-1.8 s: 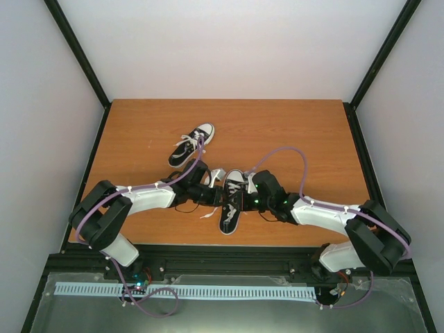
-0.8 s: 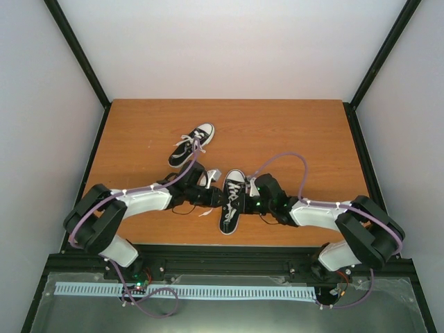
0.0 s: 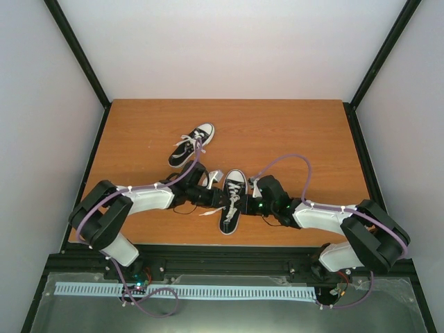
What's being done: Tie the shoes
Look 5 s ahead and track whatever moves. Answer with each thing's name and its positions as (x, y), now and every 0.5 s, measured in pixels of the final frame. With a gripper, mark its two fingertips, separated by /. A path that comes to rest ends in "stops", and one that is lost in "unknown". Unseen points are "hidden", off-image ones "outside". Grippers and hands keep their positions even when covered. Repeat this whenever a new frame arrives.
robot's left gripper: (227, 203)/(230, 203) (231, 200)/(231, 200) (229, 199)/(229, 199) (229, 200)/(229, 200) (229, 200)/(229, 200) (229, 200)/(229, 200) (227, 198)/(227, 198) (225, 192)/(225, 192) (223, 190)/(223, 190) (222, 189)/(222, 189) (217, 186)/(224, 184)
robot's right gripper: (235, 204)/(235, 204) (235, 203)/(236, 203) (238, 204)/(238, 204) (233, 199)/(238, 199) (231, 210)/(241, 209) (231, 212)/(235, 211) (238, 199)/(239, 199) (244, 192)/(244, 192) stops

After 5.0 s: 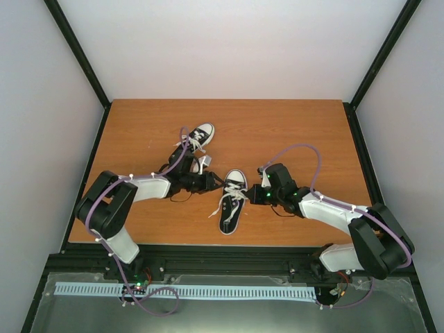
robot's left gripper: (217, 186)/(224, 184) (221, 188)/(226, 187) (226, 189)/(226, 189) (221, 192)/(221, 192) (214, 195)/(214, 195) (210, 178)/(222, 178) (228, 184)/(238, 189) (234, 184)/(242, 190) (238, 189)/(238, 189) stops
robot's right gripper: (246, 194)/(247, 194) (246, 195)/(246, 195) (246, 193)/(246, 193) (245, 184)/(245, 185) (249, 182)/(249, 182) (240, 172)/(241, 172) (235, 165)/(250, 168) (249, 180)/(264, 187) (250, 186)/(259, 194) (249, 185)/(252, 190) (243, 178)/(246, 182)

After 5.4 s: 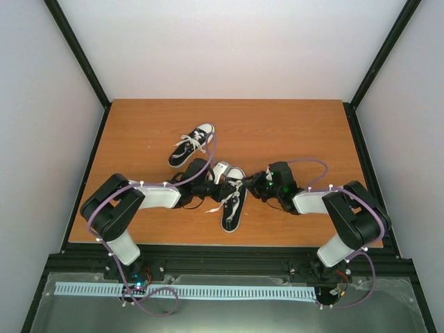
robot's left gripper: (236, 190)/(236, 190) (233, 189)/(233, 189) (233, 189)/(233, 189) (233, 189)/(233, 189) (233, 189)/(233, 189) (230, 188)/(236, 191) (216, 182)/(228, 184) (213, 193)/(222, 192) (223, 185)/(230, 185) (227, 189)/(233, 189) (230, 189)/(236, 189)
robot's right gripper: (242, 180)/(244, 184) (243, 180)/(246, 186) (241, 180)/(243, 185) (238, 181)/(241, 185) (233, 182)/(236, 186) (236, 183)/(236, 183) (249, 186)/(249, 186) (257, 190)/(257, 190) (264, 192)/(269, 201) (254, 191)/(266, 195) (247, 198)/(257, 200)

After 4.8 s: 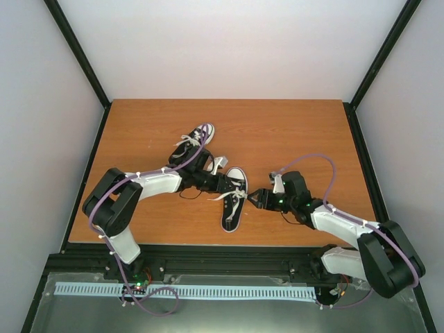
robot's left gripper: (229, 189)/(235, 189) (232, 190)/(236, 190) (233, 188)/(233, 188) (220, 192)/(220, 192) (216, 191)/(216, 191) (209, 188)/(221, 188) (220, 183)/(231, 189) (232, 179)/(240, 187) (235, 182)/(241, 187) stops
robot's right gripper: (248, 197)/(259, 199) (246, 198)/(254, 199) (248, 197)/(249, 197) (252, 185)/(253, 185) (252, 186)/(253, 186) (237, 177)/(242, 178) (249, 180)/(261, 183) (245, 193)/(251, 192) (242, 192)/(247, 191) (240, 190)/(244, 189) (241, 192)/(242, 192)

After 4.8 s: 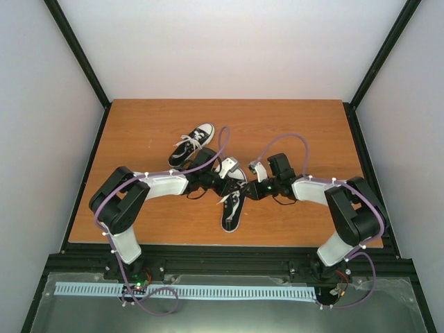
robot's left gripper: (236, 185)/(240, 188) (236, 185)/(239, 188) (236, 185)/(239, 188) (236, 185)/(239, 188) (236, 185)/(239, 187) (235, 185)/(238, 187) (235, 184)/(238, 186) (227, 176)/(239, 180) (226, 189)/(238, 188) (231, 189)/(238, 189) (231, 188)/(231, 188)
robot's right gripper: (240, 192)/(243, 191) (246, 193)/(246, 193) (247, 196)/(250, 195) (241, 196)/(245, 193) (243, 192)/(244, 192) (252, 200)/(252, 200) (259, 206)/(259, 206) (253, 204)/(267, 204) (251, 197)/(264, 202) (251, 200)/(256, 203) (251, 191)/(251, 191)

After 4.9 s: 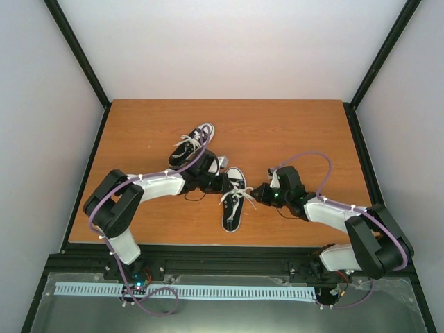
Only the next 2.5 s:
robot's left gripper: (232, 187)/(232, 187) (215, 193)/(215, 193) (209, 195)/(209, 195) (207, 197)/(207, 197) (202, 197)/(212, 195) (177, 153)/(197, 147)
robot's right gripper: (251, 193)/(252, 193) (255, 187)/(255, 188) (258, 187)/(258, 187) (261, 198)/(261, 198) (257, 200)/(266, 203) (273, 161)/(294, 167)

